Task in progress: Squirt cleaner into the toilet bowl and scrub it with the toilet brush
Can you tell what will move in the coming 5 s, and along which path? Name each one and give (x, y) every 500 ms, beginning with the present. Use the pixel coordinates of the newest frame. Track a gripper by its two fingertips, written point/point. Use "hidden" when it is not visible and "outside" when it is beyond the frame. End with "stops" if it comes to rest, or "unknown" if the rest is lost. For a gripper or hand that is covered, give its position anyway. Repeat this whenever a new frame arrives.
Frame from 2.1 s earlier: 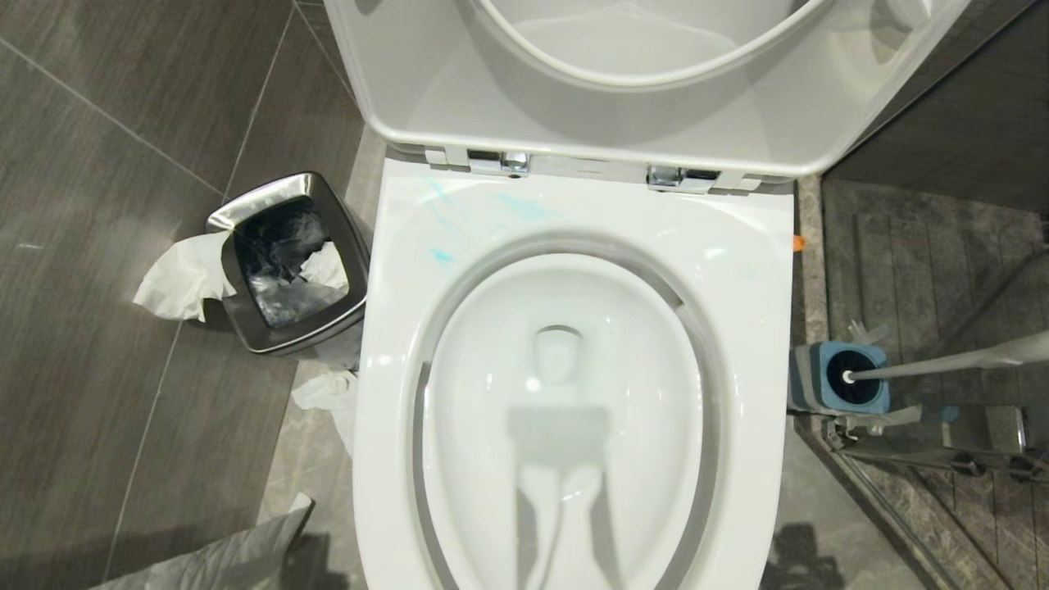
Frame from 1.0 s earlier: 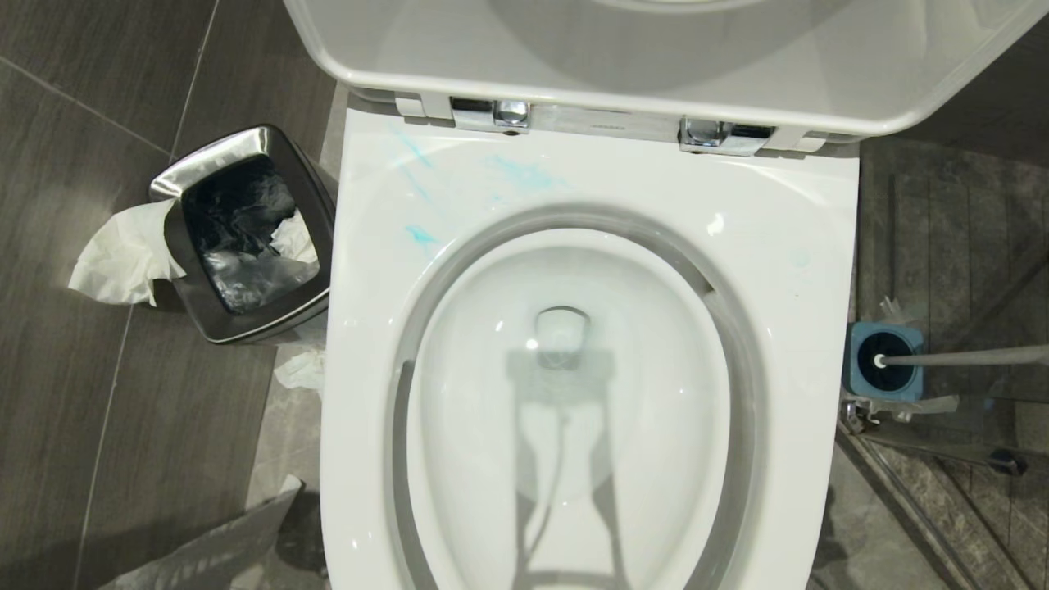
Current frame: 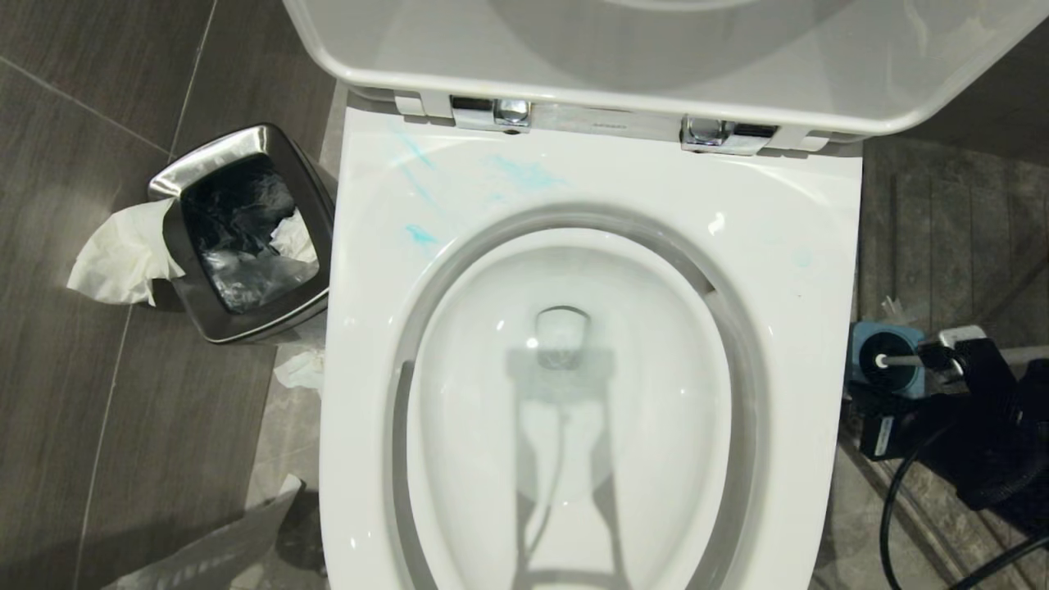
robot's right gripper: (850, 391)/(851, 391) (844, 377)/(845, 376) (819, 380)/(844, 375) (775, 346)/(825, 337) (748, 293)/(806, 281) (732, 272)/(792, 260) (728, 254)/(791, 241) (722, 244)/(785, 230) (721, 234)/(786, 217) (720, 221)/(785, 203) (726, 211)/(779, 197)

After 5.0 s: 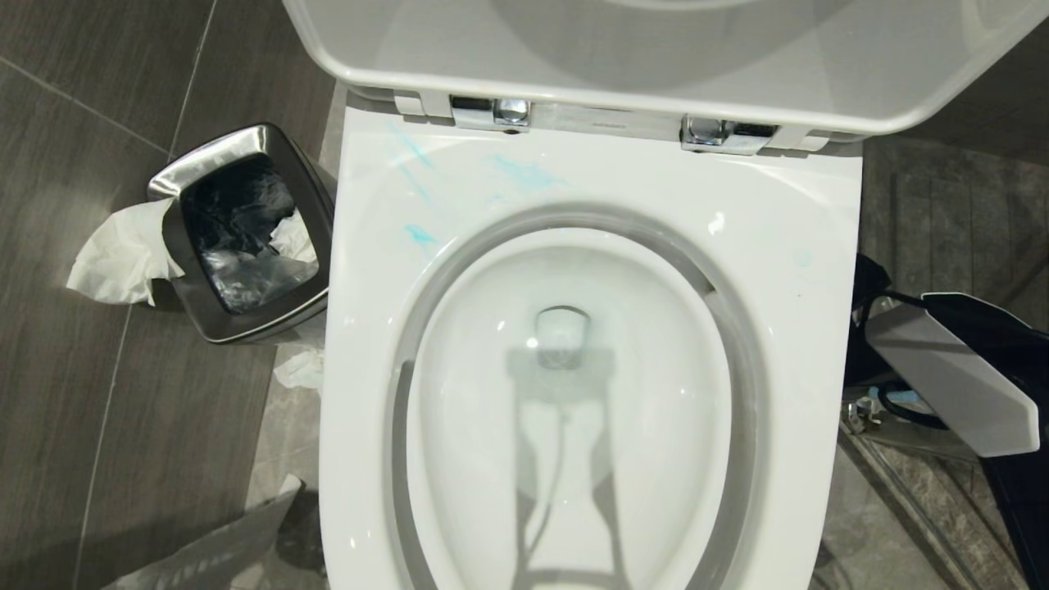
white cleaner bottle with orange cap: hidden hidden (780, 239) (823, 215) (941, 162) (993, 168) (1046, 238) (1047, 276) (1047, 267) (1047, 246) (1047, 203)
robot's right gripper: (726, 211)/(779, 197) (735, 204)/(769, 195) (748, 198)/(782, 189) (789, 200)/(827, 196) (870, 166)/(919, 162) (1030, 110)/outside outside outside outside outside outside

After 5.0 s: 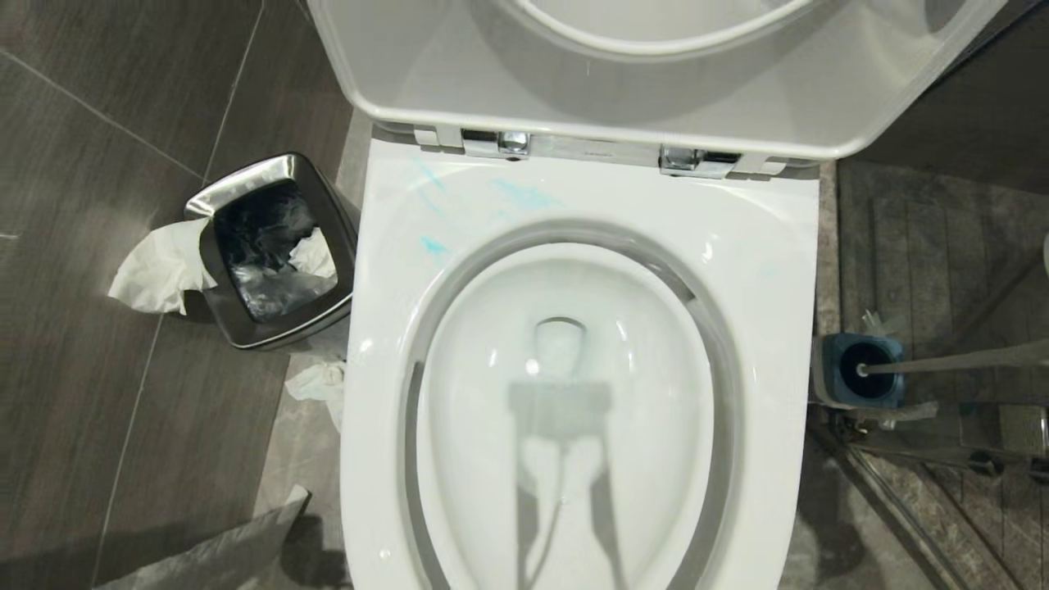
white cleaner bottle with orange cap: (1047, 203) (1047, 174) (1047, 175) (985, 170) (878, 144) (777, 161) (740, 185) (764, 200) (770, 165) (765, 134) (759, 137)
robot's right gripper: outside outside outside (1034, 95)/outside (836, 109)/(899, 87) (730, 161)/(778, 114) (729, 203)/(753, 147) (749, 214)/(752, 160) (747, 167)/(737, 114) (734, 155)/(720, 104) (728, 157)/(714, 106)

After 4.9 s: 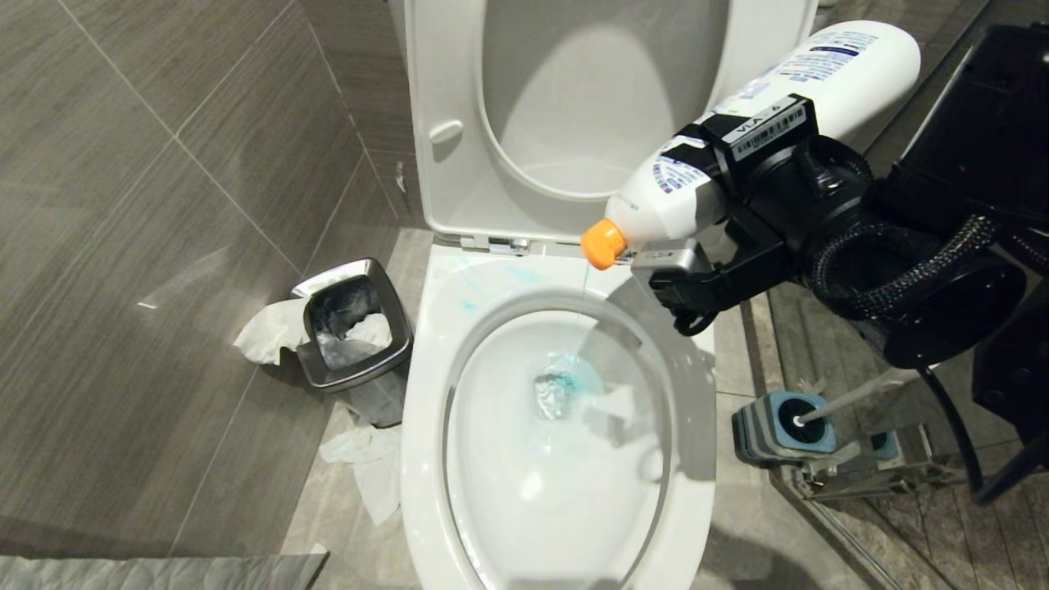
white cleaner bottle with orange cap: (761, 134) (748, 156) (713, 210) (772, 213) (846, 206) (920, 200) (941, 210) (881, 169) (819, 193) (791, 226) (783, 246)
robot's right gripper: (728, 156)/(714, 106) (716, 174)/(710, 121) (693, 217)/(712, 164) (696, 225)/(736, 182) (795, 202)/(847, 179) (887, 188)/(942, 179) (915, 196)/(971, 192) (856, 155)/(903, 157) (795, 173)/(834, 174) (770, 209)/(805, 208) (765, 232)/(798, 231)

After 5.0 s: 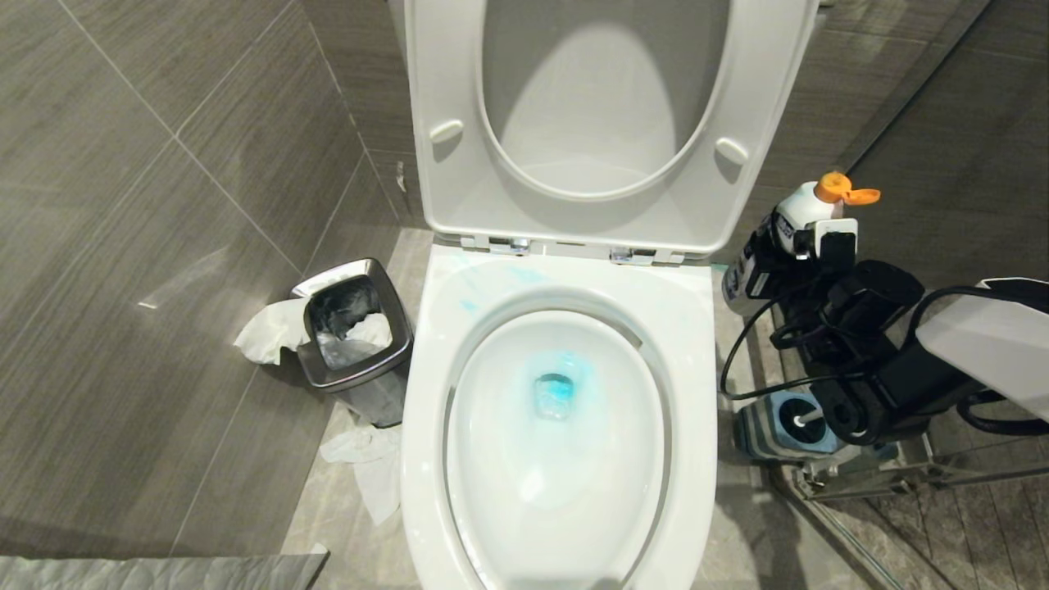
white cleaner bottle with orange cap: (783, 246) (780, 253) (777, 257) (770, 259) (763, 261) (755, 263) (746, 269) (736, 274) hidden hidden hidden
robot's right gripper: (765, 232)/(798, 231) (763, 240)/(795, 239) (757, 243)/(789, 242) (747, 252)/(777, 252) (744, 255)/(774, 255) (744, 239)/(774, 238) (732, 238)/(761, 236) (724, 239)/(752, 237) (718, 238)/(746, 236) (709, 249)/(736, 247) (708, 253)/(735, 251)

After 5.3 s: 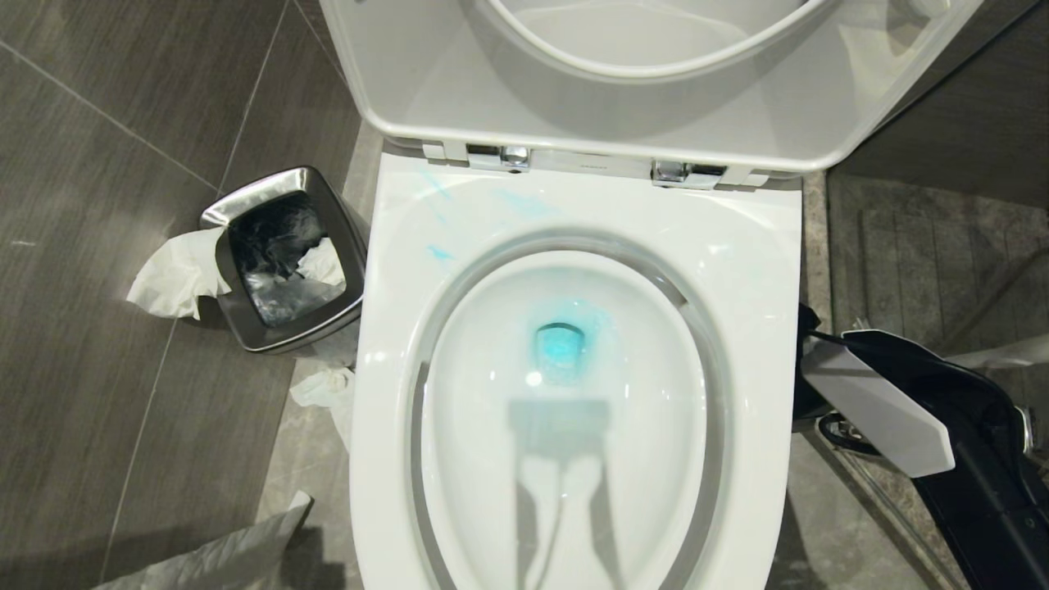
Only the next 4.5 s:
robot's right gripper: (710, 254)/(737, 252) (713, 255)/(740, 253) (712, 257)/(739, 256) (706, 263)/(745, 261) (700, 290)/(753, 285) (734, 324)/(802, 317) (822, 267)/(883, 264) (928, 230)/(930, 230) (1012, 191)/(1015, 191) outside

